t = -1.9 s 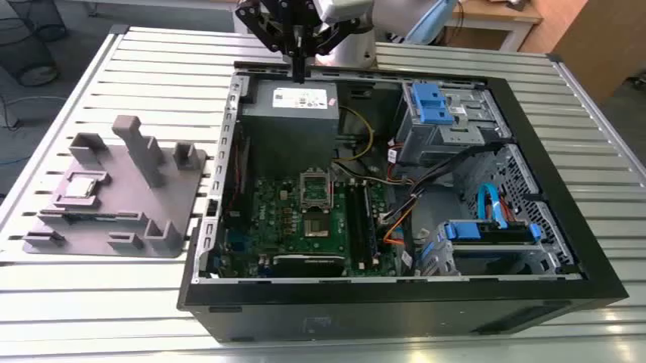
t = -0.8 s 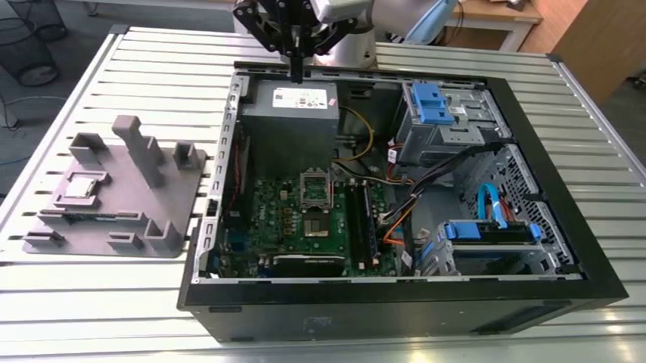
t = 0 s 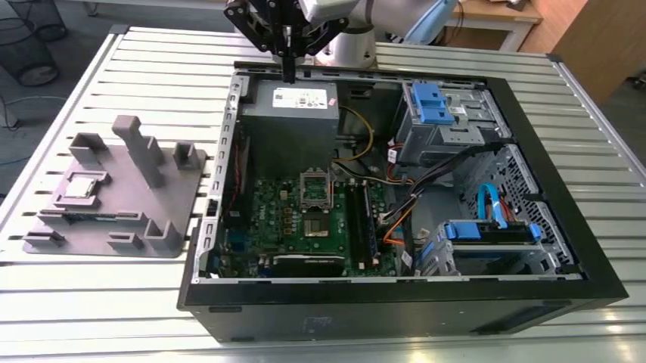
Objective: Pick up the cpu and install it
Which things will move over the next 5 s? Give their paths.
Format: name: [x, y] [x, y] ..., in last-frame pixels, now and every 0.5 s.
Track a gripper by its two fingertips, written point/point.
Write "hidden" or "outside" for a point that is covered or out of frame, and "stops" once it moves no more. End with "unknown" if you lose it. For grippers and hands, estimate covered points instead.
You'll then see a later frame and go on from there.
gripper: [291, 83]/[291, 83] [285, 83]/[285, 83] [280, 84]/[280, 84] [276, 84]/[276, 84] [275, 84]/[274, 84] [274, 84]/[274, 84] [272, 84]/[271, 84] [270, 84]/[269, 84] [267, 84]/[267, 84] [262, 84]/[262, 84] [254, 85]/[253, 85]

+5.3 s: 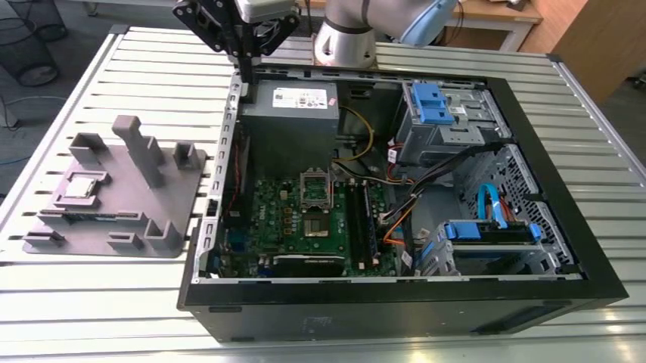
gripper: [249, 85]/[249, 85] [243, 85]/[243, 85] [238, 85]/[238, 85] [234, 85]/[233, 85] [227, 86]/[227, 86] [217, 86]/[216, 86] [206, 86]/[206, 86] [197, 86]/[197, 86] [187, 87]/[186, 86] [176, 87]/[176, 87] [167, 87]/[166, 87]

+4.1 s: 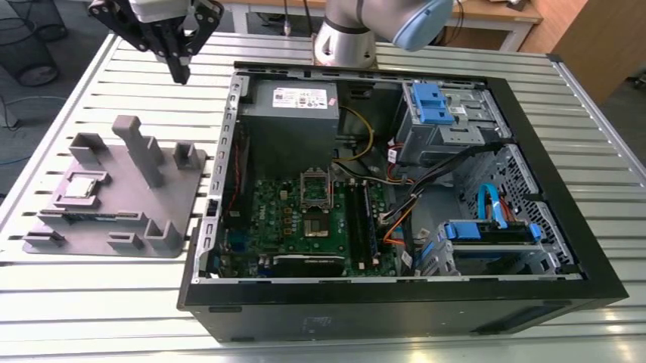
gripper: [185, 87]/[184, 87] [174, 87]/[174, 87] [165, 87]/[164, 87] [156, 87]/[155, 87] [148, 87]/[148, 87] [142, 87]/[141, 87] [140, 87]/[139, 87] [140, 87]/[139, 87] [136, 88]/[135, 88] [131, 88]/[130, 88] [131, 88]/[130, 88]

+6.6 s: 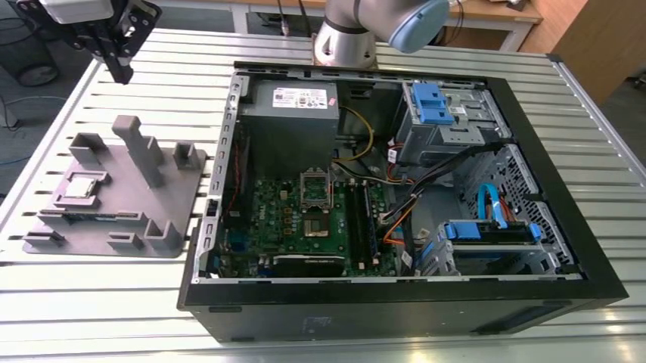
gripper: [126, 88]/[125, 88] [123, 88]/[123, 88] [122, 89]/[121, 89] [119, 89]/[119, 89] [116, 89]/[116, 89] [113, 90]/[113, 90] [110, 90]/[110, 90] [108, 90]/[107, 90] stops

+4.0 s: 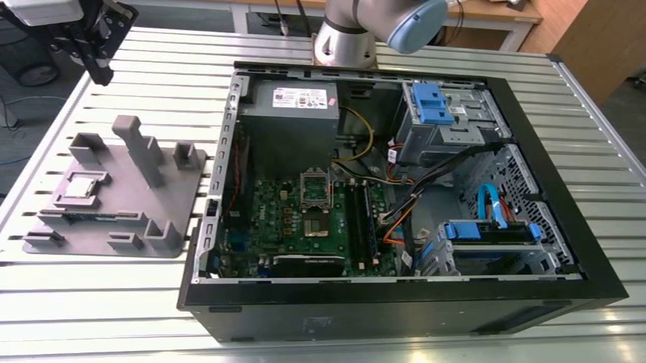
gripper: [106, 90]/[105, 90] [105, 90]/[104, 90] [105, 90]/[104, 90] [104, 91]/[103, 90] [100, 91]/[100, 91] [94, 92]/[94, 92] [88, 93]/[87, 93] [82, 94]/[81, 94] [76, 94]/[75, 94] [69, 95]/[69, 95] [62, 96]/[61, 96]

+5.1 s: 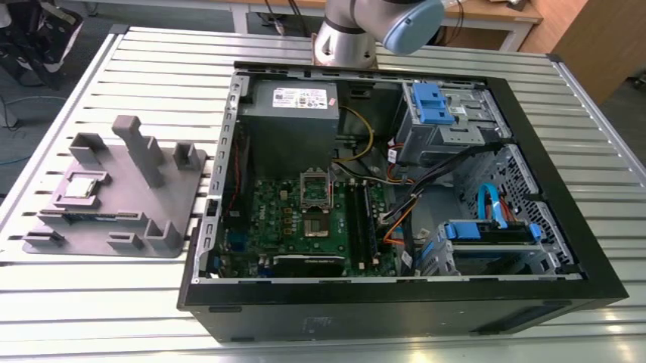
gripper: [60, 96]/[60, 96] [53, 97]/[52, 97] [50, 101]/[49, 101] [50, 105]/[50, 105] [54, 111]/[53, 110] [56, 115]/[56, 114] [59, 118]/[58, 118] [61, 122]/[61, 122] [64, 127]/[63, 126] [65, 131]/[64, 131] [66, 136]/[66, 136]

